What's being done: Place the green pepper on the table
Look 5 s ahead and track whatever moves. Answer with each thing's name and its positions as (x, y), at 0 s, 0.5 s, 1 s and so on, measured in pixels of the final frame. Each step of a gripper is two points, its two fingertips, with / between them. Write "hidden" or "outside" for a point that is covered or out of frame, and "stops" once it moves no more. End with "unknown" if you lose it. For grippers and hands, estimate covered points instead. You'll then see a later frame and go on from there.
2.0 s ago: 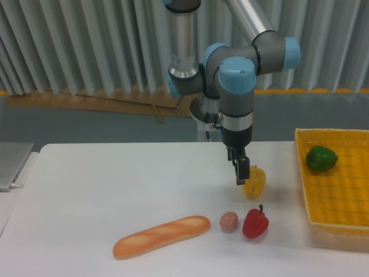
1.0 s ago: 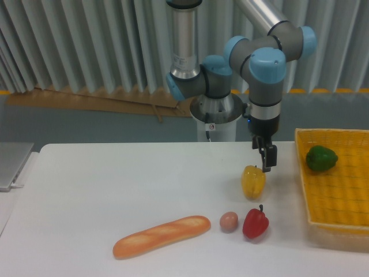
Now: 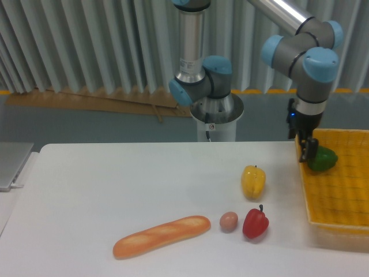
gripper: (301, 161)/(291, 140) (324, 153)/(314, 132) (326, 165)/(318, 143) (336, 162)/(327, 141) (331, 168)/(323, 146) (327, 168)/(320, 146) (329, 169)/(322, 147) (328, 163)/(323, 141) (326, 163)/(320, 142) (326, 165)/(320, 143) (327, 168)/(321, 146)

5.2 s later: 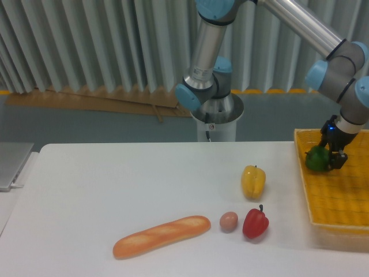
green bell pepper: (319, 159) (321, 159) (315, 158) (294, 155) (266, 158) (239, 169) (212, 179) (192, 180) (185, 179) (185, 180) (188, 185)
gripper: (328, 168)/(321, 146) (327, 165)/(323, 152) (324, 167)/(319, 154) (303, 158)/(297, 145) (267, 159)/(259, 147) (236, 176)/(227, 164) (226, 193)/(217, 181) (197, 184)/(190, 172) (193, 184)/(186, 171) (191, 185)/(184, 172) (196, 188)/(188, 175)

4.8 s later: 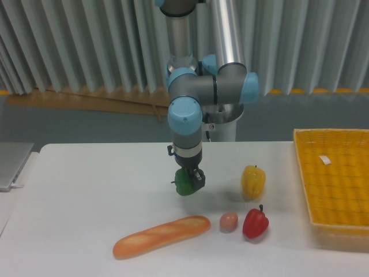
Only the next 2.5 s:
green bell pepper: (187, 182) (188, 189) (189, 192) (190, 195) stops
gripper: (195, 186)/(187, 173) (195, 194)/(187, 181) (196, 199)/(188, 186) (196, 200)/(188, 187) (198, 202)/(187, 183) (202, 205)/(189, 183)

